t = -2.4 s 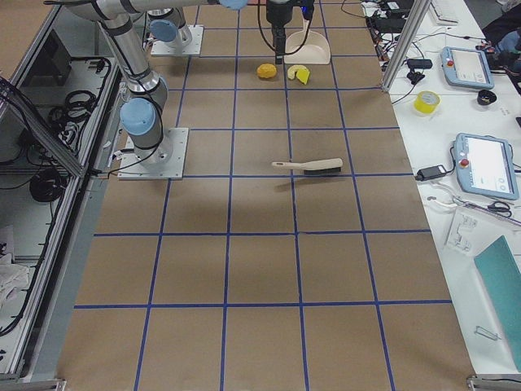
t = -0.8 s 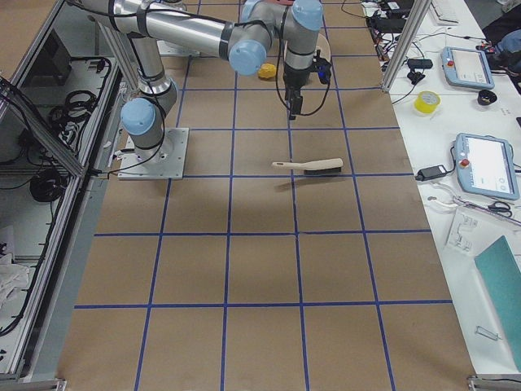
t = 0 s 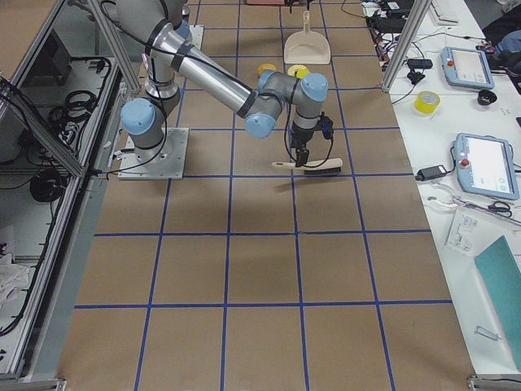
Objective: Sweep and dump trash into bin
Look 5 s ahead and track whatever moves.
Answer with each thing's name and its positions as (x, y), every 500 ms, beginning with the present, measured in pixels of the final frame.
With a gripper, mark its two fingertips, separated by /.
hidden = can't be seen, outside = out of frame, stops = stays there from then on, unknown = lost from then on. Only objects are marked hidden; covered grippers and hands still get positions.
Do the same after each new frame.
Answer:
beige hand brush with black bristles: (313, 166) (313, 166) (313, 164) (313, 159) (313, 155) (310, 141) (305, 120) (300, 98) (299, 82) (302, 72) (302, 60)
yellow sponge piece: (303, 76) (303, 76) (303, 76) (303, 76) (303, 76) (303, 76) (303, 76) (303, 76) (302, 73) (300, 68) (300, 62)
robot's left gripper: (307, 12)/(291, 15) (308, 16)/(293, 18) (312, 17)/(296, 18) (314, 19)/(299, 21) (313, 22)/(299, 23) (309, 23)/(303, 24) stops
robot's right gripper: (293, 149)/(297, 167) (291, 158)/(296, 176) (288, 164)/(291, 174) (288, 166)/(289, 172) (288, 161)/(289, 167) (287, 130)/(287, 135) (279, 101)/(279, 105) (274, 90)/(274, 94) (281, 81)/(281, 85) (285, 73)/(284, 76) (281, 54)/(280, 58)

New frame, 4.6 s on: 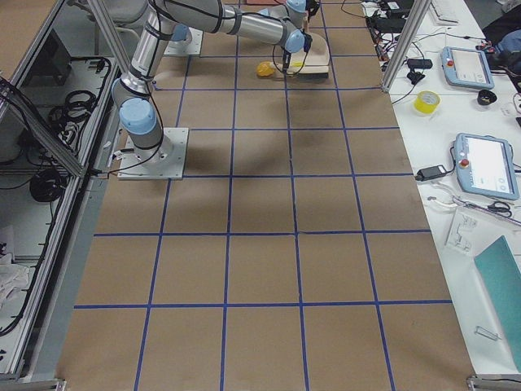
beige hand brush with black bristles: (303, 70) (302, 58) (300, 45) (300, 40) (299, 44) (282, 59) (268, 62) (255, 65) (259, 66) (268, 62) (279, 55)
beige dustpan: (306, 46) (305, 47) (305, 47) (303, 47) (300, 46) (293, 46) (289, 46) stops
orange potato-like lump: (265, 69) (266, 69) (266, 69) (266, 68) (266, 68) (266, 68) (266, 68) (266, 68) (269, 64) (279, 58) (296, 53)
yellow sponge piece: (300, 67) (300, 61) (300, 55) (298, 52) (296, 50) (288, 47) (284, 48) (281, 49) (281, 49) (282, 47) (285, 43)
pale curved peel piece: (294, 66) (294, 61) (293, 57) (292, 54) (289, 53) (281, 51) (278, 52) (274, 54) (274, 54) (276, 52) (279, 47)
robot's left gripper: (308, 24)/(302, 25) (308, 24)/(302, 25) (308, 24)/(302, 25) (308, 23)/(302, 23) (305, 23)/(299, 22) (299, 21)/(293, 21) (293, 23)/(287, 23) stops
robot's right gripper: (284, 69)/(284, 73) (280, 52)/(279, 55) (278, 40)/(278, 43) (278, 34)/(277, 38) (278, 38)/(277, 41) (262, 49)/(260, 52) (246, 54)/(244, 57) (237, 57)/(235, 60) (237, 64)/(235, 67) (249, 59)/(248, 62) (261, 50)/(260, 53)

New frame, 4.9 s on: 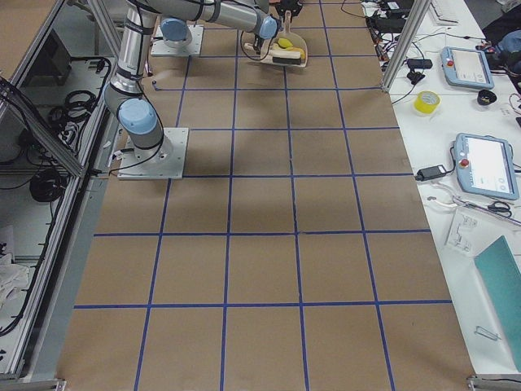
beige hand brush with black bristles: (279, 55) (280, 55) (280, 55) (284, 57) (303, 68) (311, 97) (319, 126) (323, 147) (321, 152) (318, 156) (316, 160)
beige dustpan: (285, 47) (286, 46) (287, 45) (288, 41) (291, 27) hidden hidden hidden hidden hidden hidden
orange potato-like lump: (296, 53) (297, 52) (298, 51) (299, 47) (300, 33) hidden hidden hidden hidden hidden hidden
robot's left gripper: (291, 24)/(285, 24) (291, 24)/(285, 24) (291, 24)/(285, 24) (292, 19)/(286, 20) (291, 4)/(285, 5) outside outside outside outside outside outside
robot's right gripper: (260, 51)/(258, 54) (260, 51)/(259, 55) (256, 50)/(255, 53) (261, 51)/(260, 54) (281, 64)/(280, 67) (297, 94)/(297, 99) (298, 128)/(299, 133) (299, 149)/(299, 154) (294, 156)/(294, 161) stops

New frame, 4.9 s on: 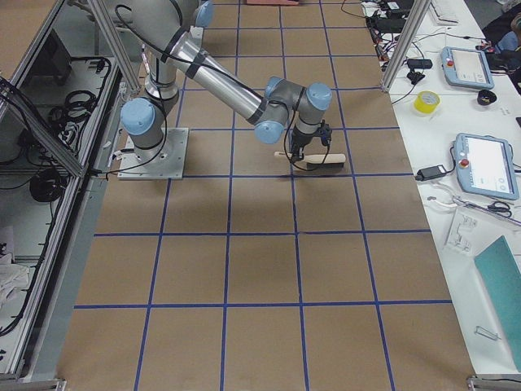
beige dustpan: hidden hidden hidden hidden hidden hidden (300, 10) (308, 33) (309, 44) (307, 47) (306, 47)
robot's left gripper: outside outside outside outside outside outside outside (310, 13)/(304, 14) (310, 24)/(304, 24) stops
robot's right gripper: (291, 157)/(292, 162) (292, 158)/(292, 163) (291, 161)/(292, 166) (291, 161)/(291, 167) (292, 155)/(293, 170) (294, 144)/(295, 163) (295, 106)/(296, 125) (289, 71)/(291, 88) (284, 53)/(287, 68) stops

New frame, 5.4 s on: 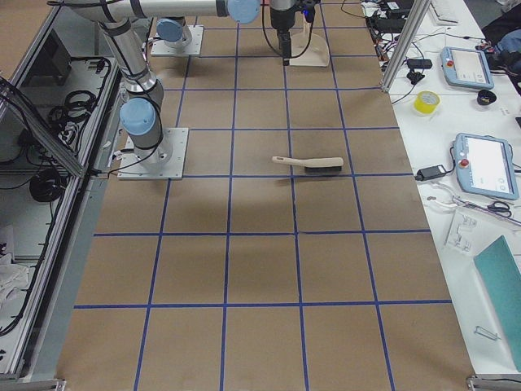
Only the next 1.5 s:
robot's left gripper: (312, 13)/(302, 15) outside outside outside

